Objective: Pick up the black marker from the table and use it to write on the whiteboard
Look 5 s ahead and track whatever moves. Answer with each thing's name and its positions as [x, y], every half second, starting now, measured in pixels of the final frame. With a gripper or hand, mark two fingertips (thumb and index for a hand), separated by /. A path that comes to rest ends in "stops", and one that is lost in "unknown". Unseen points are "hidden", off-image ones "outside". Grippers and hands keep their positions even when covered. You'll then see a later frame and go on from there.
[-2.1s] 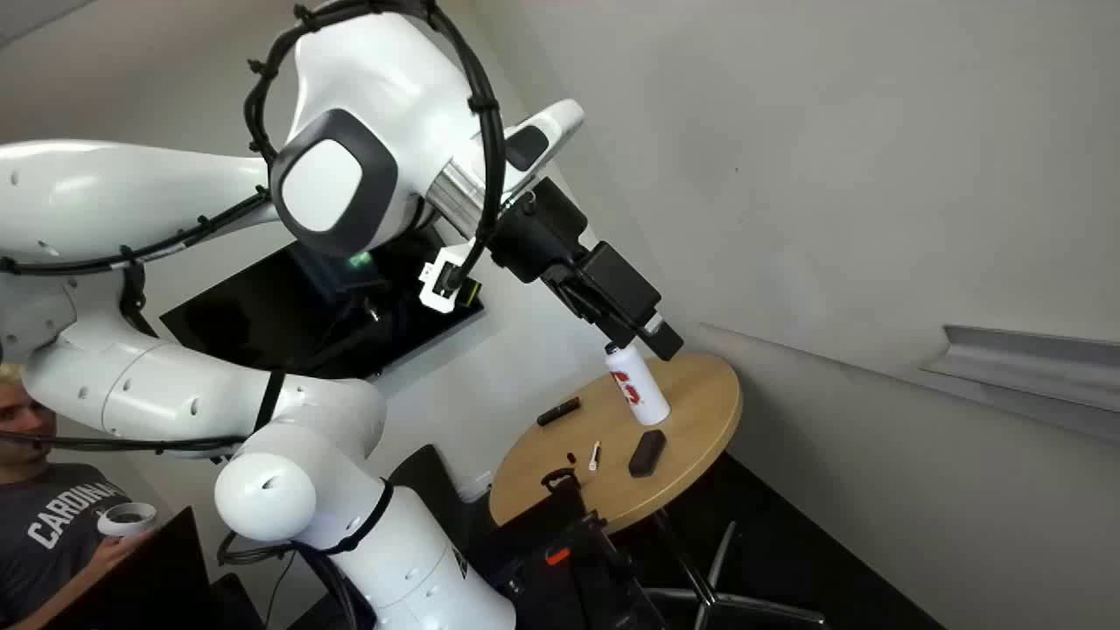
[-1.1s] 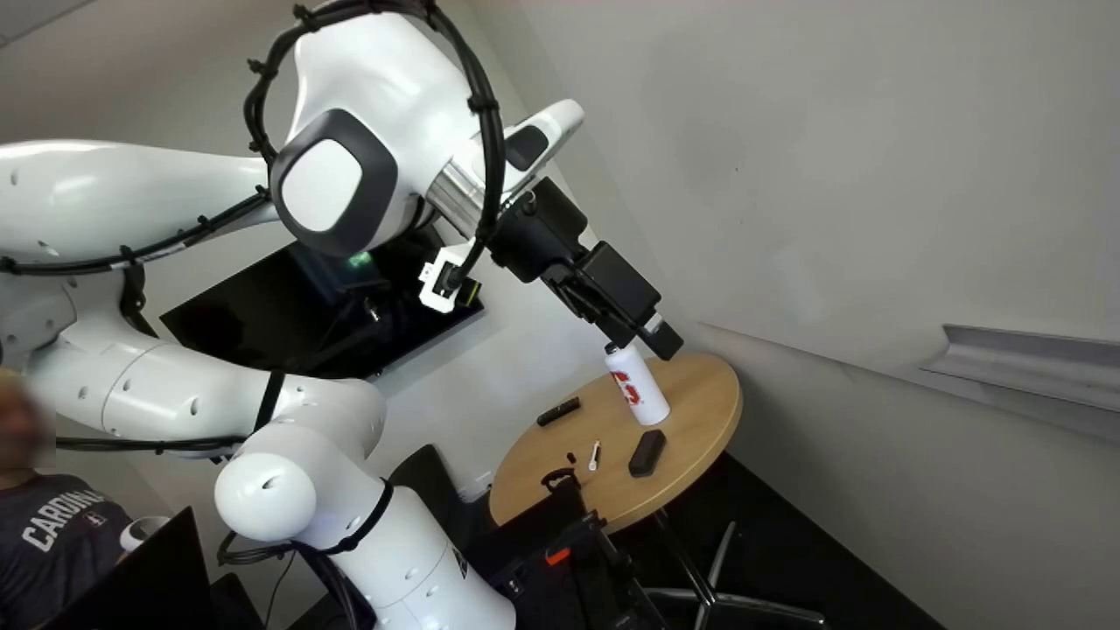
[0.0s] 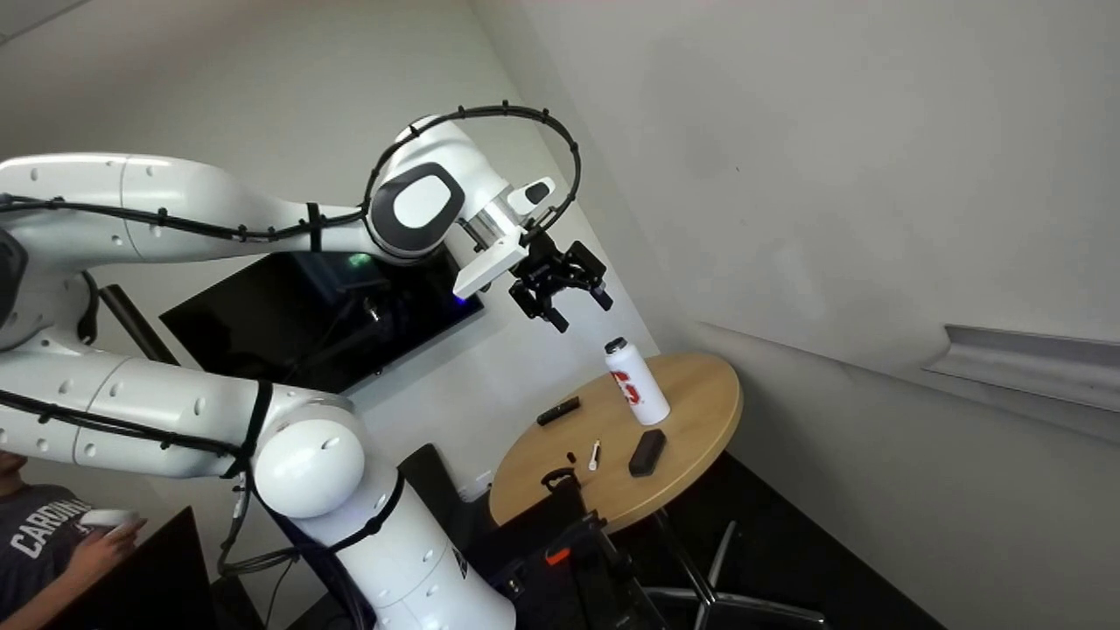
white VR controller: [109, 525] [124, 552] [168, 530] [94, 531] [86, 540] [123, 552] hidden hidden hidden hidden hidden
human hand: [105, 532]/[142, 522] [110, 563]/[140, 562] outside [49, 542]/[87, 535] [75, 552]/[108, 546] outside outside outside outside outside outside
gripper: [609, 306]/[568, 328] [607, 307]/[566, 329] [571, 333]/[535, 352] [569, 366]/[535, 383] [569, 369]/[535, 385] [568, 391]/[536, 406] [582, 413]/[551, 425] [594, 428]/[563, 438] [599, 437]/[569, 446] [601, 442]/[570, 452] [602, 448]/[571, 458]

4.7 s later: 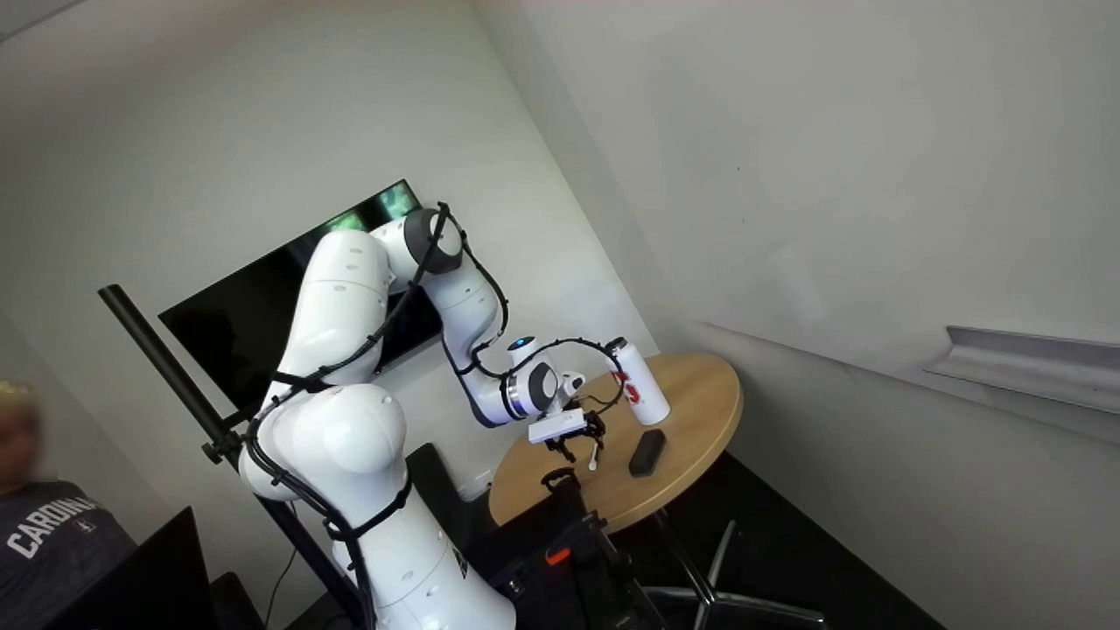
black marker with white barrel: [595, 457] [595, 457] [593, 457] [591, 455] [589, 433] [587, 412] [589, 385] [609, 356] [627, 324] [635, 288] [639, 275]
white VR controller: hidden hidden hidden hidden hidden [39, 544] [59, 552] [110, 541] [141, 532] [109, 536] [140, 518]
human hand: outside outside outside outside outside [21, 549]/[44, 548] [50, 554]/[79, 551] [96, 546]/[122, 544] [123, 540]/[148, 538] [102, 543]/[133, 540] [131, 526]/[161, 524]
gripper: [601, 446]/[570, 456] [603, 449]/[573, 460] [603, 455]/[580, 463] [597, 458]/[590, 460] [598, 450]/[591, 453] [588, 422]/[582, 425] [593, 385]/[587, 389] [592, 382]/[587, 386] [632, 329]/[628, 332] [631, 297]/[628, 301] [629, 298]/[626, 302]

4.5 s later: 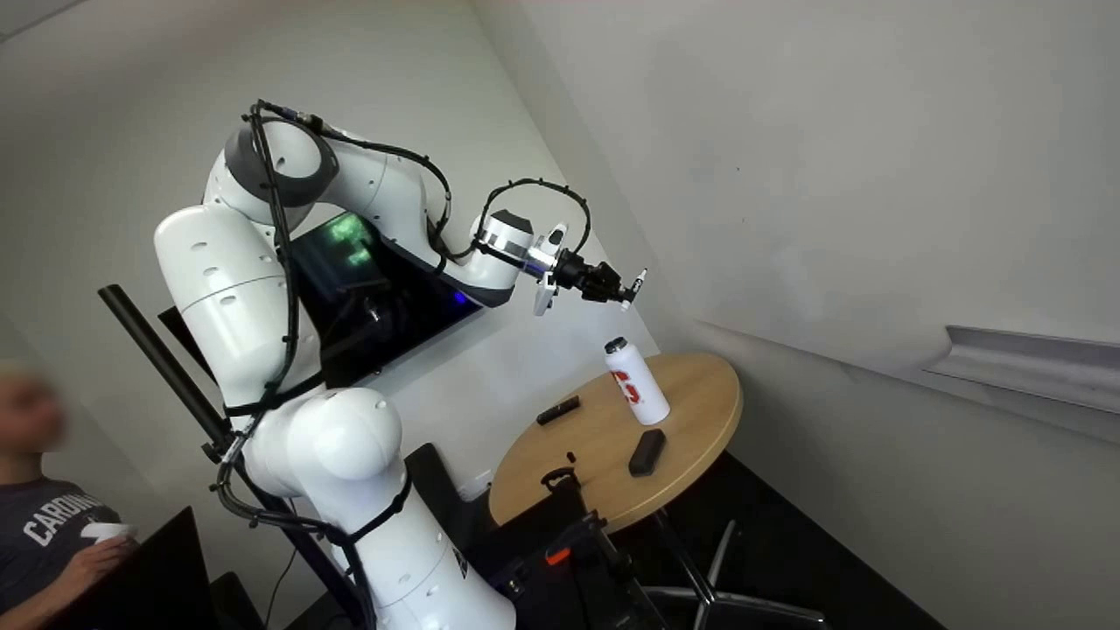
black marker with white barrel: [635, 289] [639, 276] [642, 262] [646, 250] [655, 248] [664, 246] [668, 239] [671, 233] [674, 233] stops
white VR controller: [107, 537] [138, 519] [170, 501] [200, 485] [204, 488] [209, 490] [219, 488] [229, 487] [235, 490] [228, 487] [221, 485]
human hand: [100, 544]/[131, 541] [129, 528]/[159, 525] [158, 511]/[186, 508] [186, 495]/[212, 494] [189, 499]/[214, 498] [193, 502]/[216, 503] [204, 499]/[228, 501] [215, 496]/[239, 499] [219, 499]/[244, 502] [211, 497]/[234, 501] [203, 495]/[224, 500]
gripper: [633, 298]/[629, 301] [629, 298]/[626, 302] [634, 278]/[631, 281] [643, 261]/[641, 264] [648, 262]/[646, 265] [660, 256]/[657, 259] [664, 250]/[661, 253] [666, 243]/[663, 246] [670, 243]/[666, 246] stops

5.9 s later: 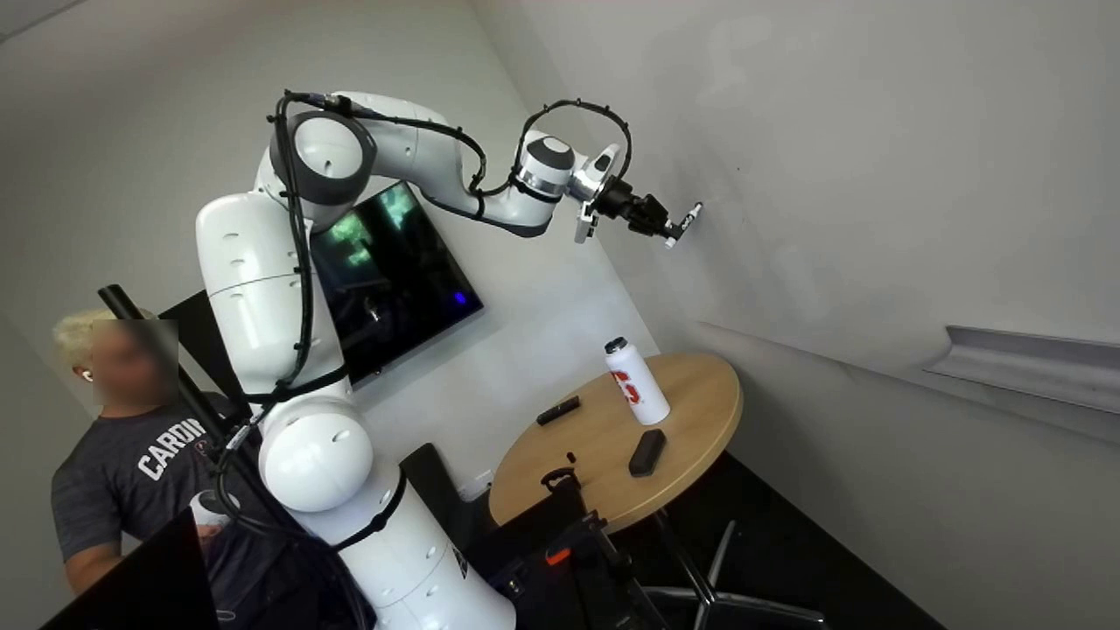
black marker with white barrel: [684, 224] [698, 235] [703, 248] [699, 255] [689, 246] [683, 237] [686, 239] [693, 250] [699, 256] [700, 249] [692, 233]
white VR controller: [212, 513] [231, 518] [245, 510] [246, 497] [234, 485] [234, 486] [246, 499] [245, 510] [233, 514] [215, 506] [213, 485]
human hand: [198, 527]/[222, 529] [214, 531]/[238, 534] [226, 521]/[247, 529] [228, 509]/[248, 515] [218, 495]/[240, 498] [218, 497]/[241, 501] [232, 510]/[258, 512] [230, 519]/[255, 523] [218, 524]/[243, 529] [201, 519]/[224, 521] [198, 498]/[220, 500]
gripper: [680, 235]/[677, 238] [692, 246]/[689, 249] [699, 261]/[695, 264] [693, 265]/[689, 268] [685, 254]/[681, 258] [678, 242]/[674, 246] [682, 249]/[678, 253] [690, 263]/[686, 266] [692, 265]/[689, 268] [693, 260]/[690, 263] [688, 244]/[685, 247]

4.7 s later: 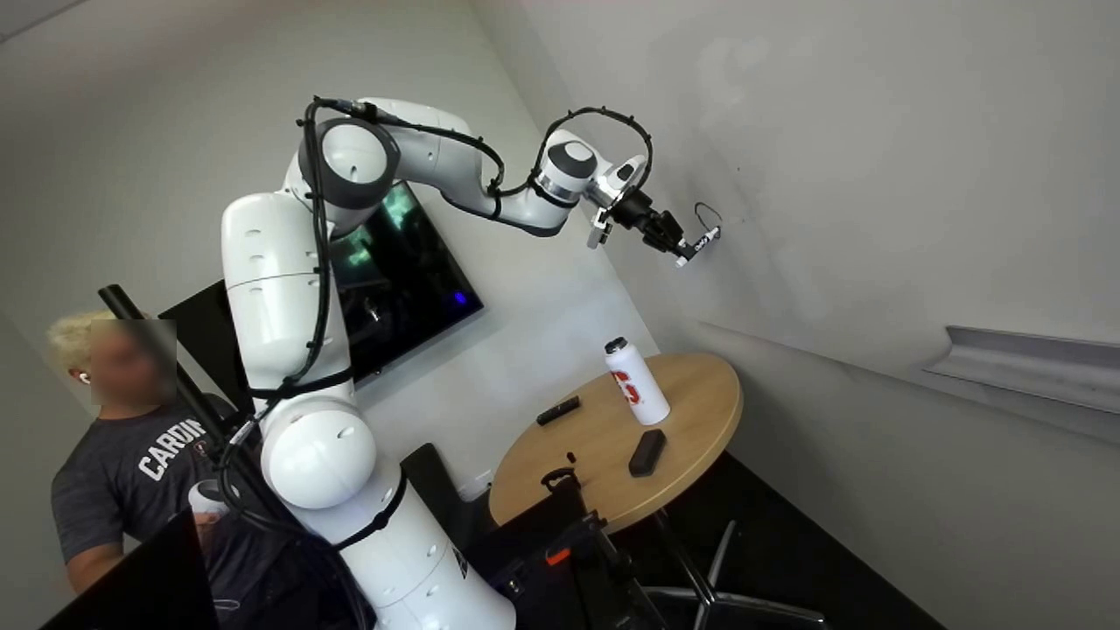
black marker with white barrel: [700, 245] [689, 227] [673, 231] [637, 247] [610, 280] [602, 296] [562, 322] [549, 381] [561, 400] [573, 421] [580, 445]
white VR controller: [210, 502] [215, 476] [190, 477] [139, 487] [130, 512] [134, 533] [103, 556] [156, 533] [183, 540] [200, 547] [197, 546]
human hand: [196, 516]/[219, 516] [199, 488]/[220, 492] [177, 485]/[202, 485] [131, 495]/[161, 491] [119, 528]/[149, 524] [116, 552]/[142, 550] [93, 572]/[119, 569] outside outside [198, 557]/[217, 562] [199, 558]/[217, 563]
gripper: [692, 256]/[689, 258] [683, 237]/[680, 241] [669, 235]/[666, 239] [638, 252]/[635, 256] [597, 290]/[593, 293] [602, 302]/[597, 305] [565, 328]/[560, 331] [552, 385]/[546, 388] [557, 390]/[551, 392] [582, 424]/[575, 426] [584, 448]/[577, 450]

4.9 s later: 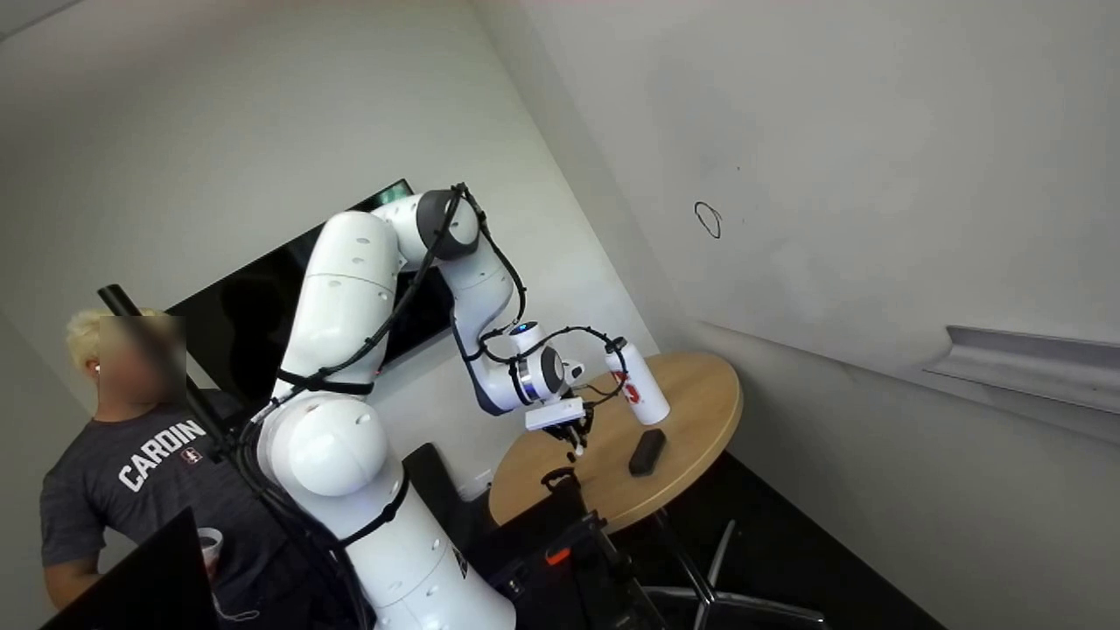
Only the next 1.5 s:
white VR controller: [201, 548] [187, 540] [172, 531] [118, 509]
human hand: [199, 558]/[217, 563] outside outside [89, 515]/[114, 506]

